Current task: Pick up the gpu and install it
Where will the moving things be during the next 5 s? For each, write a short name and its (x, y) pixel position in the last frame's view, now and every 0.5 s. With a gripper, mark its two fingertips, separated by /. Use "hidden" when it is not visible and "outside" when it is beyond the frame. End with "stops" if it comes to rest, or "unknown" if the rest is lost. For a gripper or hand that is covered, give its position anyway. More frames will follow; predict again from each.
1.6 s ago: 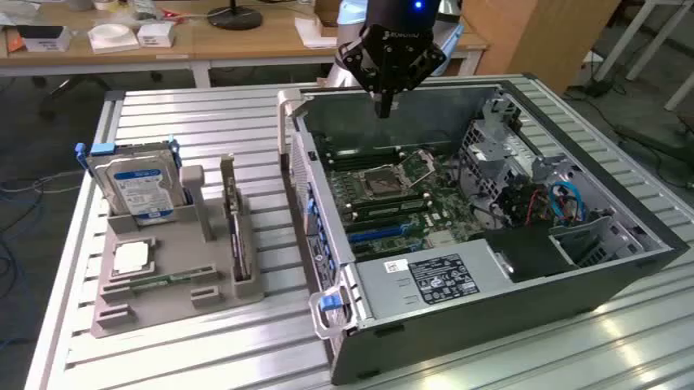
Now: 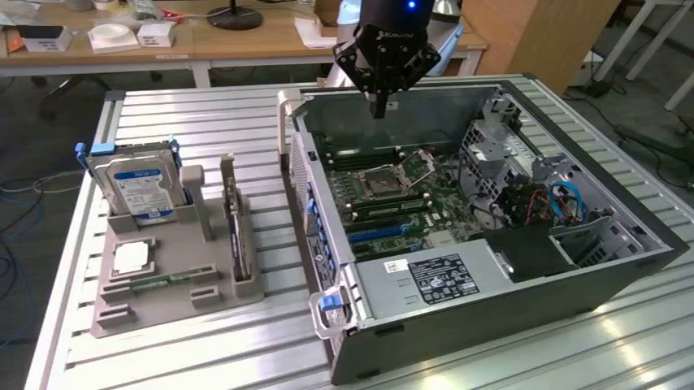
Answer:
gripper: (376, 117)/(375, 117) (371, 117)/(371, 117) (367, 118)/(367, 118) (363, 118)/(363, 118) (359, 119)/(359, 119) (353, 119)/(353, 119) (348, 120)/(348, 120) (345, 120)/(344, 120) (341, 120)/(341, 120) (337, 121)/(337, 121) (334, 121)/(334, 121)

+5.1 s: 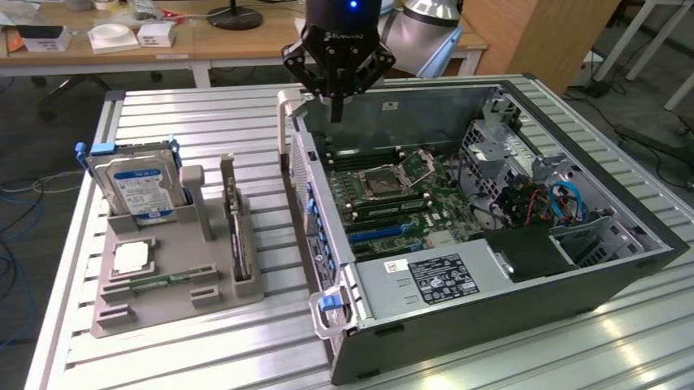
gripper: (333, 121)/(333, 121) (329, 122)/(329, 122) (326, 122)/(326, 122) (322, 122)/(322, 122) (319, 123)/(319, 123) (315, 123)/(315, 123) (310, 124)/(310, 124) (306, 124)/(306, 124) (301, 125)/(301, 125) (297, 125)/(297, 125) (293, 125)/(293, 126)

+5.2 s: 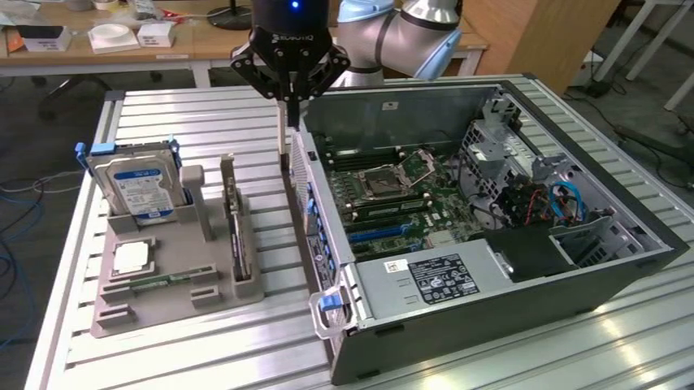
gripper: (292, 126)/(291, 126) (288, 126)/(288, 126) (283, 127)/(283, 127) (279, 127)/(278, 127) (274, 128)/(274, 128) (269, 128)/(269, 128) (265, 128)/(265, 129) (261, 129)/(261, 129) (256, 129)/(256, 129) (252, 130)/(252, 130) (247, 130)/(247, 130)

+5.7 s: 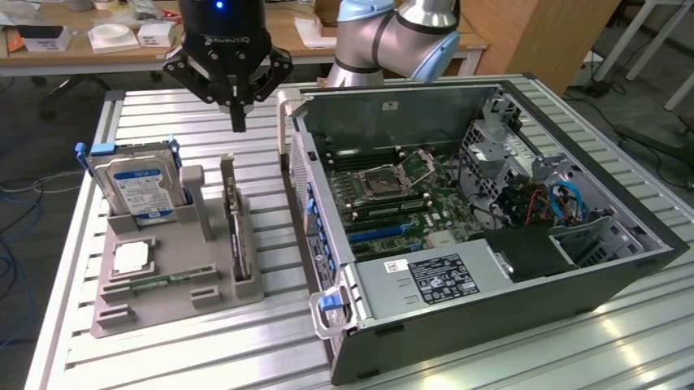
gripper: (240, 131)/(240, 131) (234, 132)/(234, 132) (229, 132)/(229, 132) (224, 133)/(224, 133) (219, 134)/(219, 134) (214, 134)/(214, 134) (208, 135)/(208, 135) (206, 136)/(206, 136) (206, 136)/(206, 136) (206, 136)/(206, 136) (214, 135)/(198, 136)

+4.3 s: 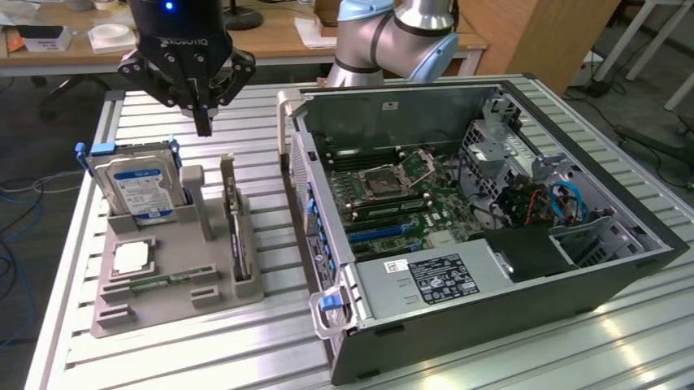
gripper: (206, 136)/(206, 136) (209, 136)/(203, 136) (217, 135)/(195, 136) (223, 134)/(189, 136) (222, 135)/(188, 137) (223, 138)/(188, 140) (223, 140)/(188, 143) stops

